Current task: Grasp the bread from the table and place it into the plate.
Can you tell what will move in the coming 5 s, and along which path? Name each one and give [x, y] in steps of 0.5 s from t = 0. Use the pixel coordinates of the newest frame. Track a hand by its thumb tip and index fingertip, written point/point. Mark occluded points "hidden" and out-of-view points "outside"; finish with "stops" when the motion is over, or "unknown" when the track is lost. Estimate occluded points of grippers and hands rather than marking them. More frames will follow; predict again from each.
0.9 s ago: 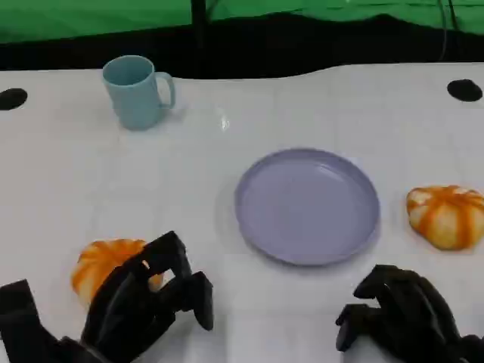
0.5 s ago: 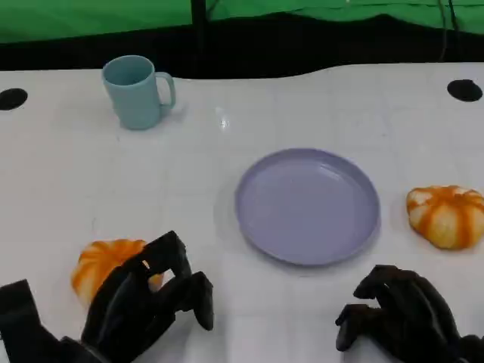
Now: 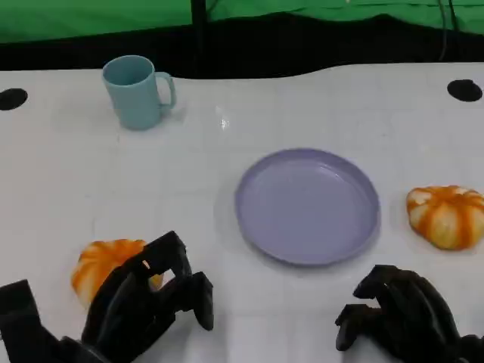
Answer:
orange striped bread roll: [116, 275] [116, 275] [116, 275] [116, 275] [116, 275] [116, 274] [116, 267] [120, 256] [139, 236] [159, 203] [217, 181]
hand on the left: [207, 327]/[186, 278] [207, 324]/[189, 277] [176, 322]/[174, 258] [146, 320]/[159, 239] [122, 319]/[147, 226] [124, 315]/[149, 235] [124, 306]/[144, 241] [133, 286]/[146, 236] [158, 265]/[167, 219] [176, 232]/[183, 186] [225, 216]/[238, 166]
hand on the right: [342, 348]/[357, 294] [342, 348]/[357, 294] [341, 348]/[356, 294] [341, 348]/[356, 294] [340, 348]/[355, 294] [340, 348]/[354, 294] [339, 348]/[354, 294] [337, 349]/[351, 295] [337, 347]/[352, 293] [335, 348]/[349, 296] [332, 350]/[346, 296]

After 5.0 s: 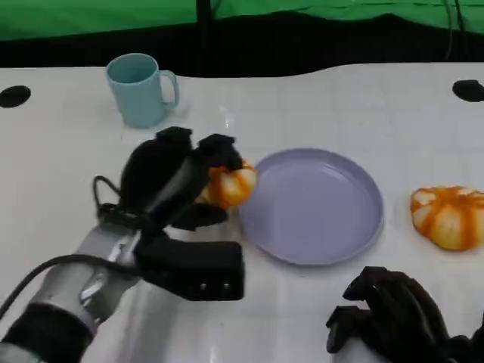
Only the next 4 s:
orange striped bread roll: [217, 181] [279, 173] [309, 177] [295, 202] [290, 208] stops
hand on the left: [225, 216]/[238, 166] [283, 204]/[299, 159] [307, 208]/[330, 163] [298, 217]/[327, 168] [292, 206]/[328, 151] [286, 221]/[312, 176] [266, 256]/[278, 212] [242, 294]/[240, 248] [219, 333]/[203, 284]
hand on the right: [332, 350]/[346, 296] [340, 355]/[354, 300] [340, 355]/[353, 301] [337, 354]/[352, 300] [337, 355]/[352, 301] [337, 353]/[352, 300] [338, 354]/[353, 300] stops

